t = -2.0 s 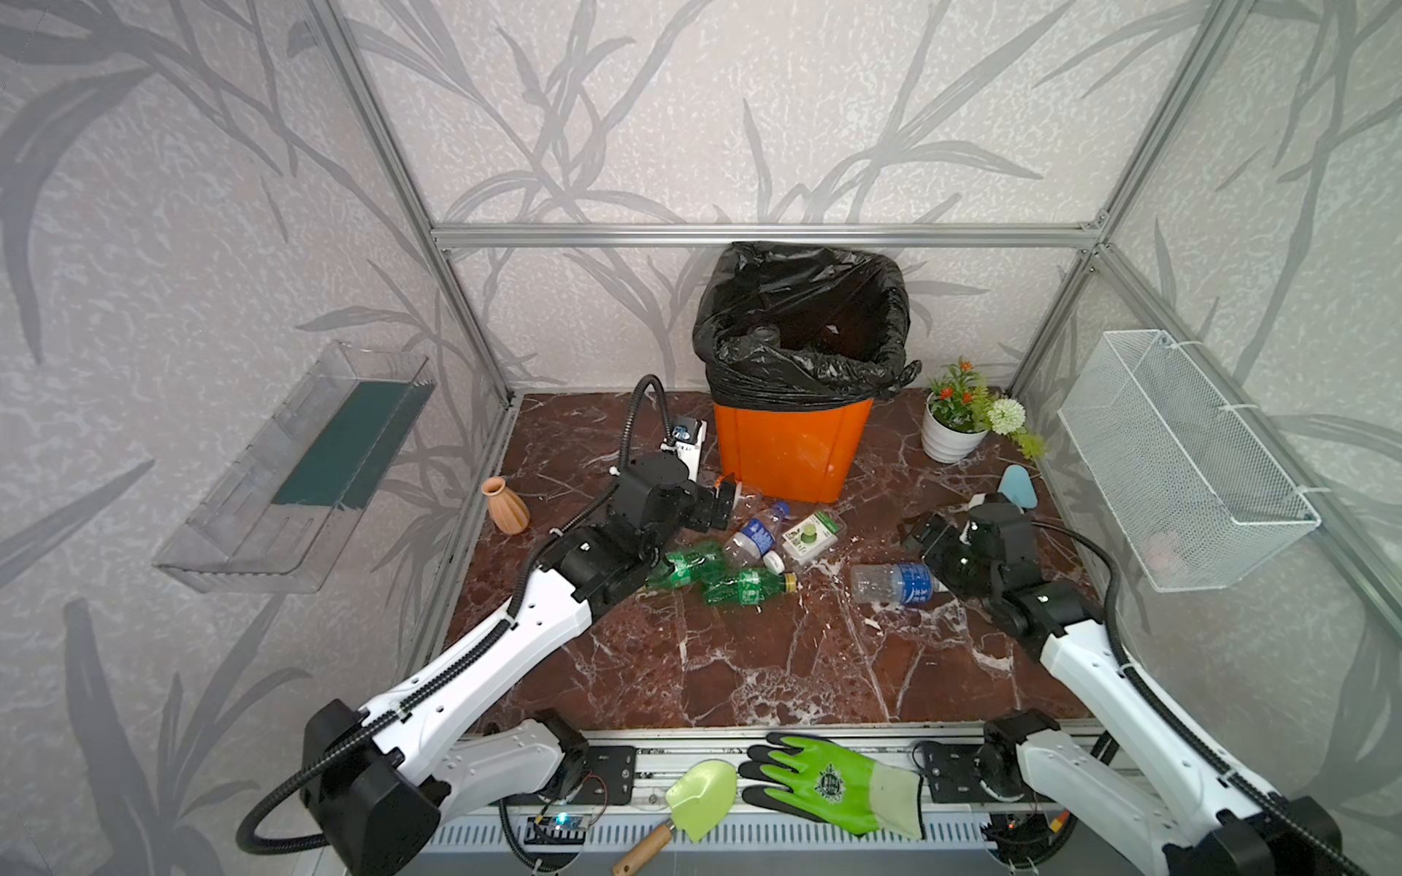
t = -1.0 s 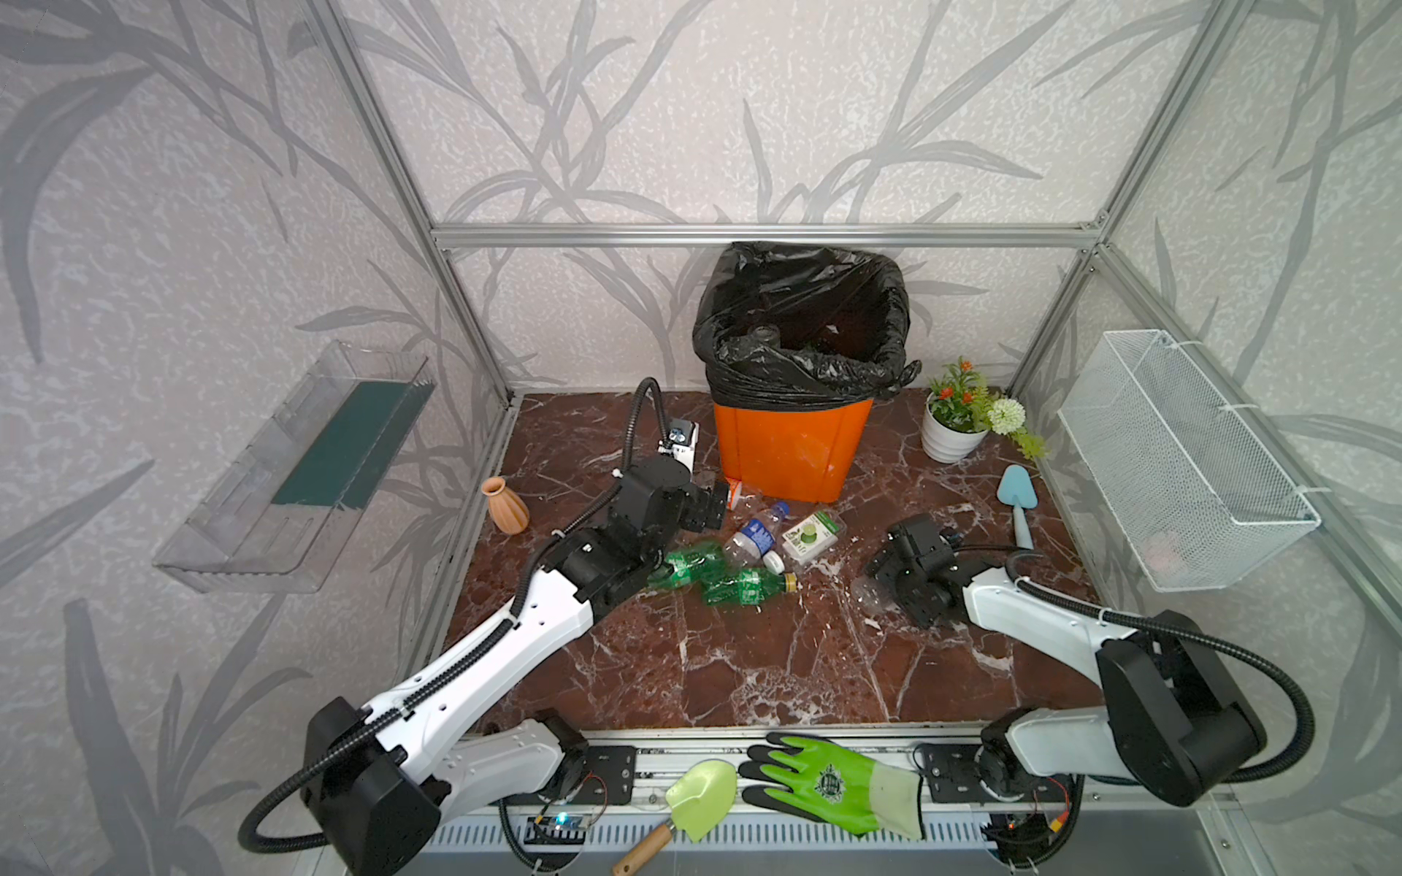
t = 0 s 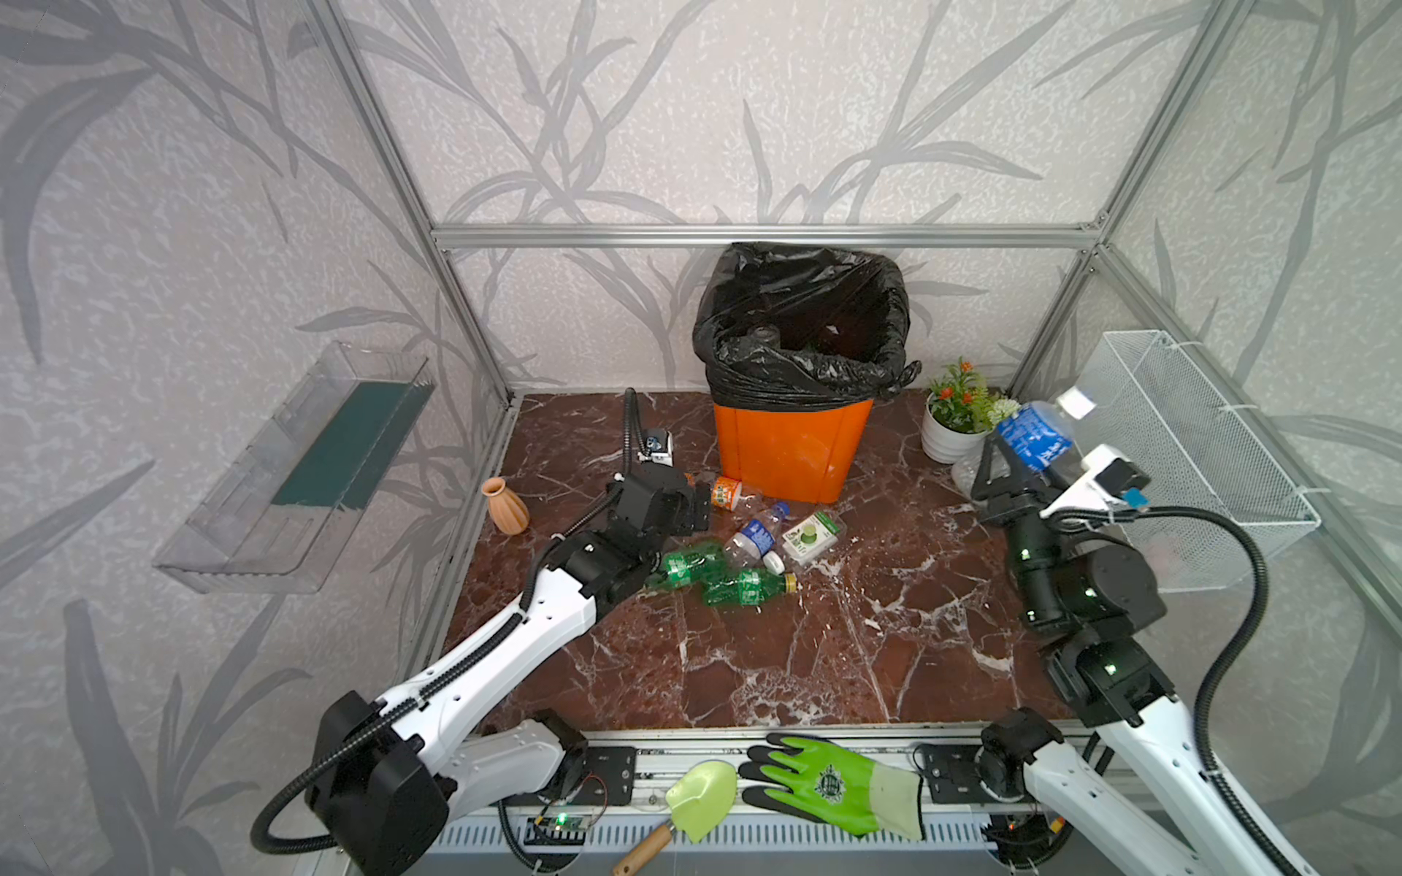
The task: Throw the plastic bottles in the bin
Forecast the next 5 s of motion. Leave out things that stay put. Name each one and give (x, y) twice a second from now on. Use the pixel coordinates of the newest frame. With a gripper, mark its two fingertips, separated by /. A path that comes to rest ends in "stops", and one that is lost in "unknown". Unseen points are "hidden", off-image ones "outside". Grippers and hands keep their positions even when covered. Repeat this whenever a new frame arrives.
blue-label bottle with white cap: (1023, 445) (951, 256) hidden hidden hidden hidden hidden hidden hidden hidden hidden
clear bottle with green-white label: (810, 537) (810, 537) (810, 537) (810, 537) (810, 537) (812, 538) (820, 551) (829, 563) stops
robot's left gripper: (639, 480)/(700, 484) (633, 485)/(695, 485) (636, 487)/(697, 488) (641, 491)/(700, 492) (645, 495)/(704, 497) (640, 496)/(699, 498) (636, 496)/(695, 503) stops
robot's right gripper: (986, 435)/(1014, 445) (875, 240)/(914, 245) (874, 282)/(932, 288) (908, 469)/(954, 493) (842, 507)/(881, 536) (809, 511)/(852, 541) (806, 518)/(851, 548) (828, 520)/(867, 549) (867, 529)/(906, 561) (843, 526)/(896, 528) (835, 566)/(866, 527)

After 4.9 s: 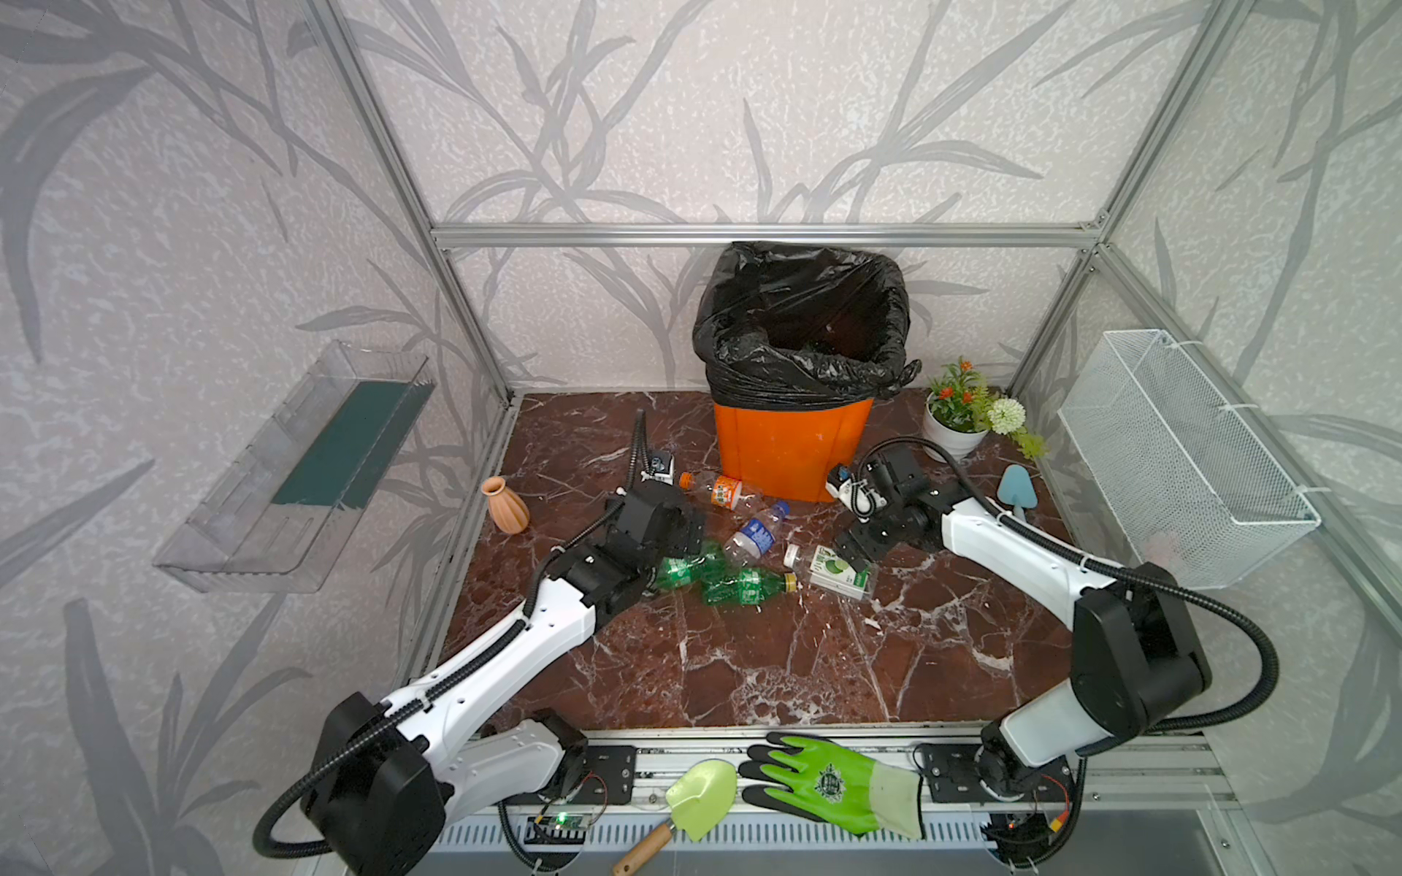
clear bottle with green-white label: (835, 572) (835, 572) (835, 572) (867, 535) (931, 481) (868, 365) (830, 296) hidden hidden hidden hidden
robot's left gripper: (633, 502)/(693, 510) (633, 504)/(692, 512) (632, 507)/(691, 514) (632, 507)/(691, 514) (632, 506)/(691, 507) (633, 506)/(692, 506) (632, 505)/(691, 505) (651, 511)/(708, 521) (715, 550)/(754, 588) (725, 576)/(754, 615) (733, 588)/(756, 619)
robot's right gripper: (836, 553)/(874, 519) (833, 592)/(854, 548) (821, 601)/(834, 561) (836, 564)/(855, 536) (911, 486)/(953, 468) (967, 319)/(1018, 307) (848, 290)/(907, 282) (934, 367)/(997, 368) (976, 465)/(1027, 491) stops

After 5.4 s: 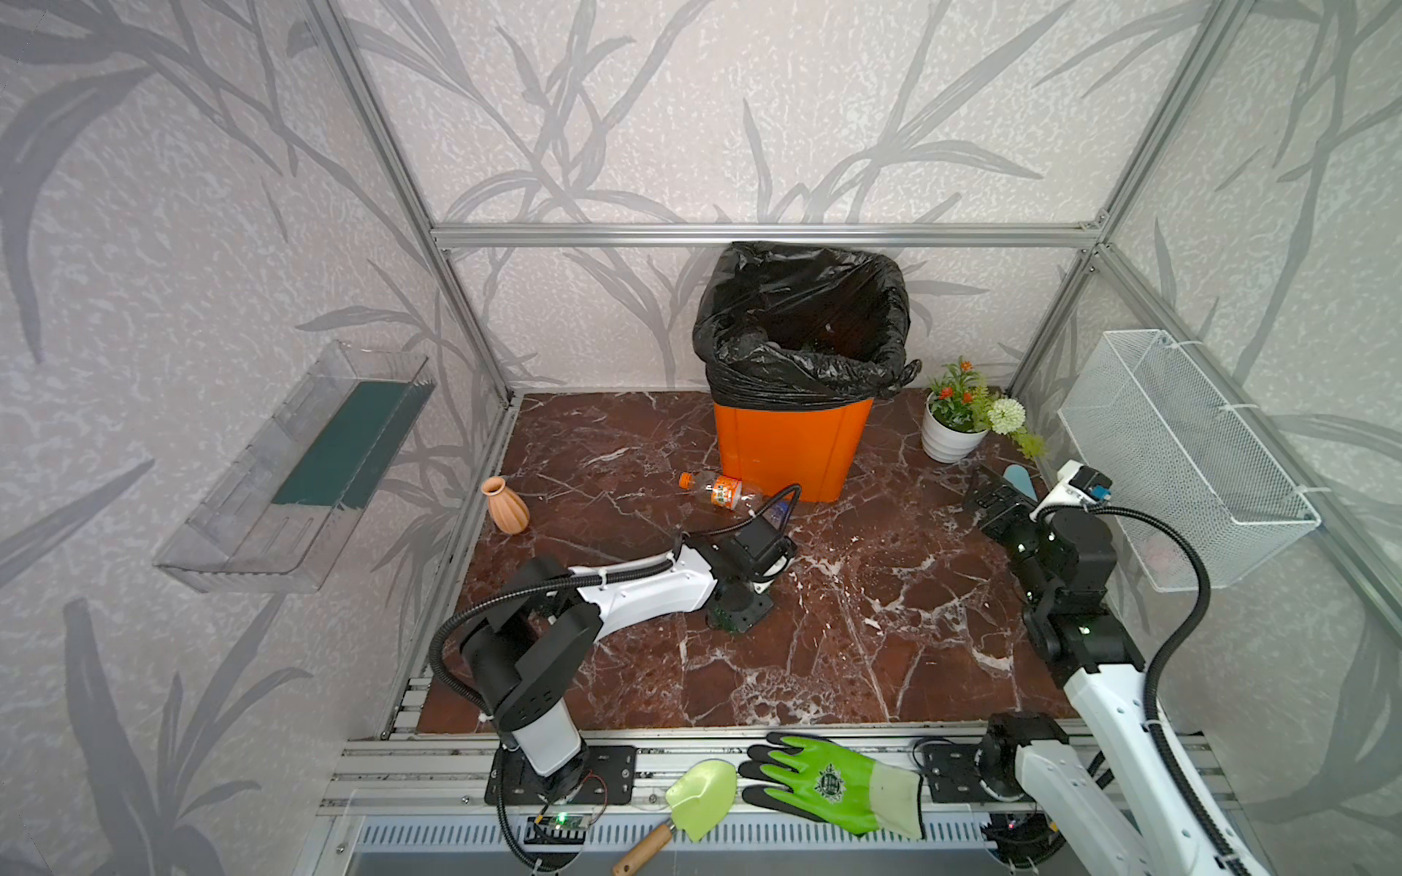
green plastic bottle: (745, 596) (749, 600) (780, 480) (810, 359) (826, 308) (824, 339) stops
green plastic bottle: hidden hidden hidden hidden (683, 567) (683, 567) (683, 567) (683, 567) (685, 574) (664, 496) (616, 360)
robot's left gripper: (740, 593)/(757, 615) (747, 592)/(760, 606) (702, 469)/(721, 479) (708, 254)/(737, 262) (755, 288)/(819, 307) (657, 376)/(724, 386) (642, 516)/(691, 544) (656, 555)/(695, 586) (675, 563)/(701, 584) (671, 518)/(697, 531) (560, 374)/(601, 377)
robot's right gripper: (979, 467)/(1023, 498) (983, 466)/(1027, 498) (985, 469)/(1027, 502) (986, 467)/(1026, 500) (988, 473)/(1031, 505) (957, 470)/(996, 496) (949, 467)/(981, 495) (955, 469)/(987, 499) stops

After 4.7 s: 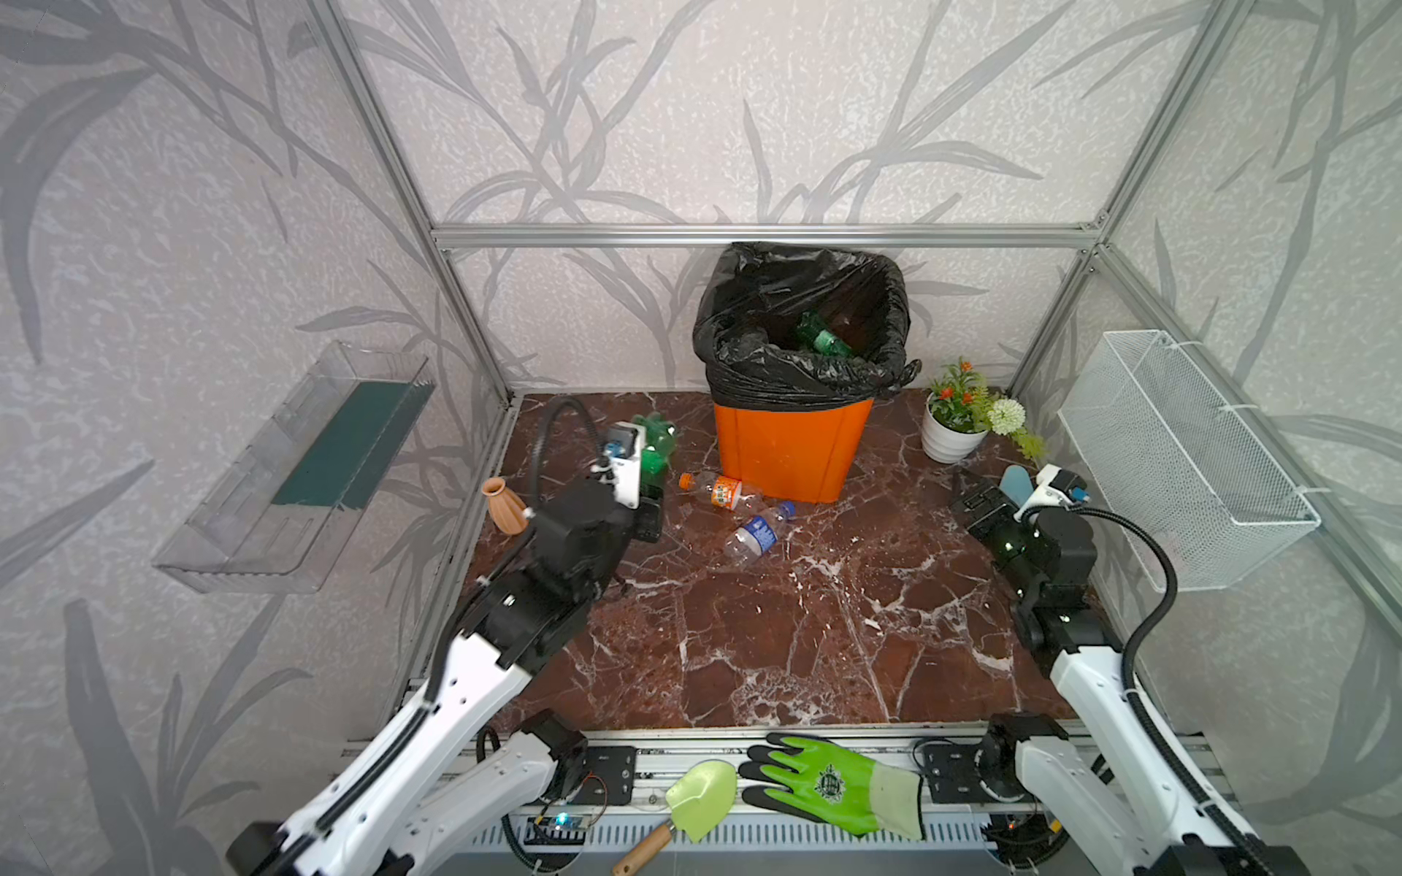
green plastic bottle: (653, 456) (610, 307) (824, 320) (806, 337) stops
blue-label bottle with blue cap: (756, 537) (756, 537) (756, 537) (756, 537) (756, 537) (756, 537) hidden hidden hidden (655, 423) (713, 388)
robot's left gripper: (632, 459)/(665, 467) (611, 284)/(652, 290) (750, 269)/(813, 281) (700, 328)/(765, 345) (696, 472)/(748, 494) (737, 520)/(776, 549) (741, 524)/(775, 553) (753, 538)/(773, 556) (751, 517)/(772, 533) (668, 450)/(698, 460) (627, 274)/(664, 278)

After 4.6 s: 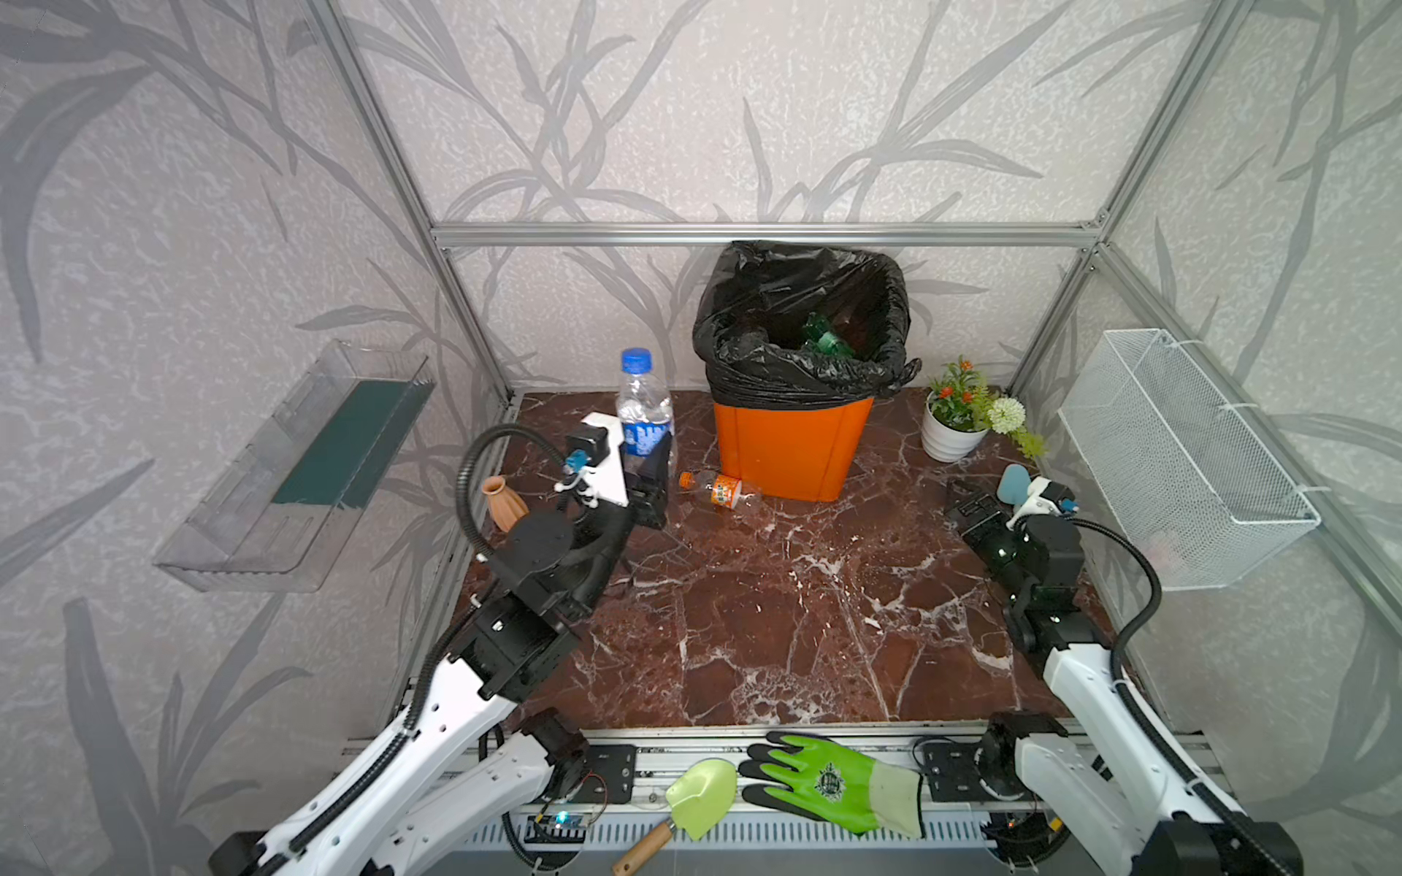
blue-label bottle with blue cap: (642, 414) (730, 381) (819, 348) hidden hidden hidden hidden hidden hidden hidden hidden
orange-label bottle with orange cap: (721, 491) (721, 491) (721, 491) (721, 491) (721, 491) (721, 492) (721, 494) (716, 497) (707, 495) (702, 496) (741, 537)
robot's left gripper: (636, 426)/(668, 434) (680, 227)/(720, 231) (755, 262)/(816, 269) (663, 350)/(728, 352) (555, 481)/(613, 456) (537, 537)/(586, 501) (537, 543)/(585, 506) (539, 544)/(586, 508) stops
robot's right gripper: (951, 482)/(980, 515) (957, 477)/(985, 509) (963, 480)/(994, 511) (954, 483)/(984, 513) (858, 477)/(895, 489) (737, 511)/(776, 487) (712, 514)/(746, 479) (709, 521)/(737, 488) (687, 516)/(720, 483) (683, 518)/(709, 499) (737, 568)/(760, 548)

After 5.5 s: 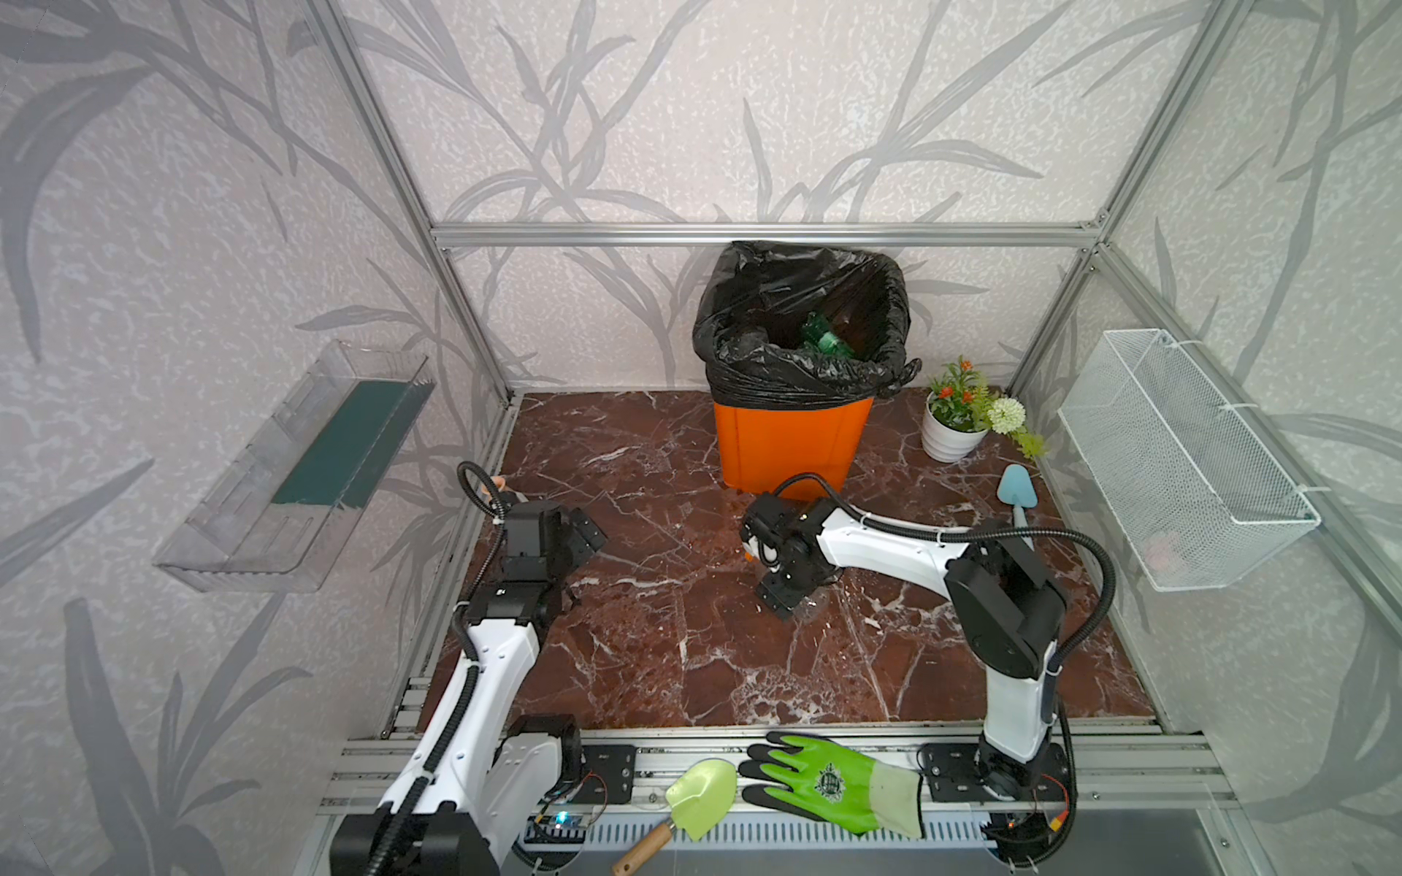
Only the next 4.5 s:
orange-label bottle with orange cap: (780, 574) (786, 576) (867, 505) (1021, 418) (839, 340) (793, 322) stops
robot's left gripper: (540, 557)/(587, 521) (539, 557)/(585, 520) (549, 543)/(596, 510) (552, 537)/(599, 505) (565, 528)/(612, 500) (562, 528)/(610, 499) (554, 532)/(604, 503) (553, 539)/(602, 509) (547, 544)/(599, 515) (522, 550)/(575, 521)
robot's right gripper: (771, 612)/(803, 580) (780, 597)/(798, 577) (813, 481)/(839, 460) (975, 408)/(1018, 387) (803, 288)/(858, 269) (890, 320)/(961, 298) (897, 525)/(954, 515) (889, 520)/(944, 513) stops

